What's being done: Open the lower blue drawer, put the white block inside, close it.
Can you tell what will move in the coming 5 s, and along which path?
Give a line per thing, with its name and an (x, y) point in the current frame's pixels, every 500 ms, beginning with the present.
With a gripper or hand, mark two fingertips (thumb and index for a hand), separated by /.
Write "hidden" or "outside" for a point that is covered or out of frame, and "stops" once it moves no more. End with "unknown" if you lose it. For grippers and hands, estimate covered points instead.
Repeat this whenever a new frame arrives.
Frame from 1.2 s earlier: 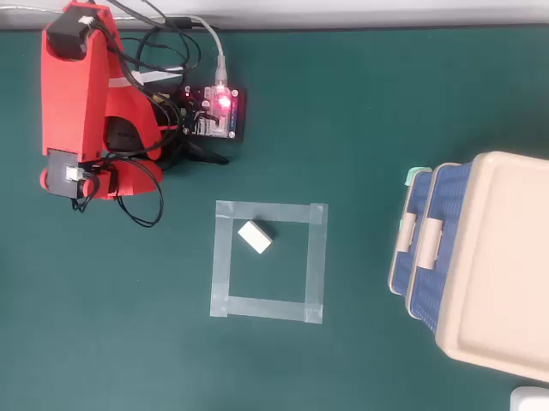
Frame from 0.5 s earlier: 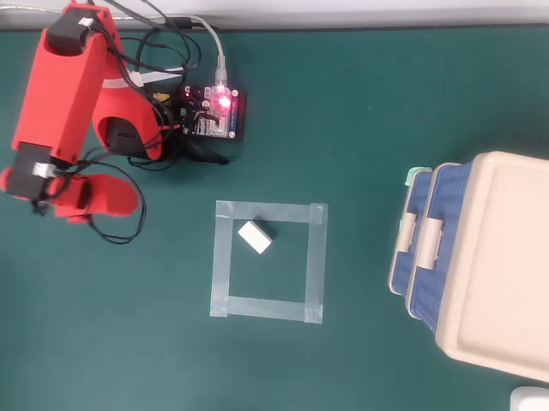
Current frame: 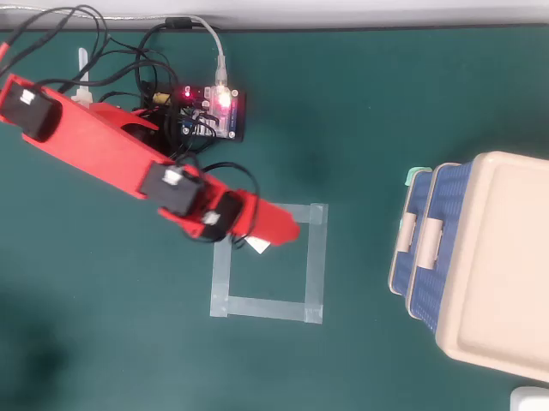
white block: (255, 237) (255, 237) (255, 237) (255, 237) (255, 237) (255, 237) (255, 237) (255, 237) (254, 242) (341, 222) (383, 207)
blue drawer with beige handle: (449, 242) (449, 242) (449, 242) (449, 242) (431, 238) (409, 233) (400, 231) stops
human hand: outside (14, 395)/(3, 408) (24, 392)/(24, 408) (34, 389)/(46, 408) outside outside outside outside outside outside outside
gripper: (269, 221)/(290, 225) (337, 222)/(348, 221) (400, 238)/(408, 236) (410, 224)/(413, 224) (341, 204)/(343, 204) (285, 202)/(298, 200) (239, 245)/(254, 225) (247, 242)/(261, 225) (253, 234)/(259, 229) (326, 208)/(333, 206) (394, 205)/(404, 202)

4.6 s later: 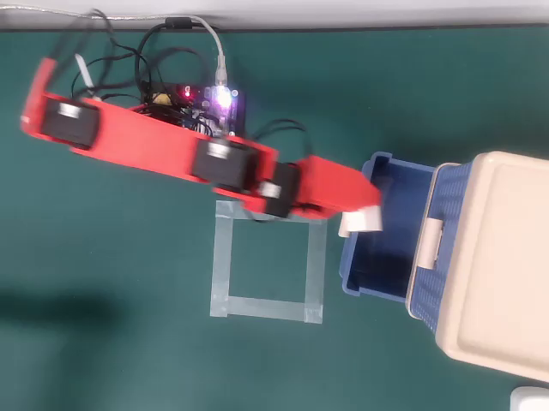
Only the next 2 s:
white block: (363, 217) (388, 204) (402, 197) hidden hidden
blue drawer with beige handle: (400, 231) (400, 231) (400, 231) (426, 237) (449, 242)
gripper: (359, 205)/(367, 203) (390, 206)/(406, 202) (286, 207)/(311, 203) (384, 234)/(408, 232) (175, 272)/(199, 283)

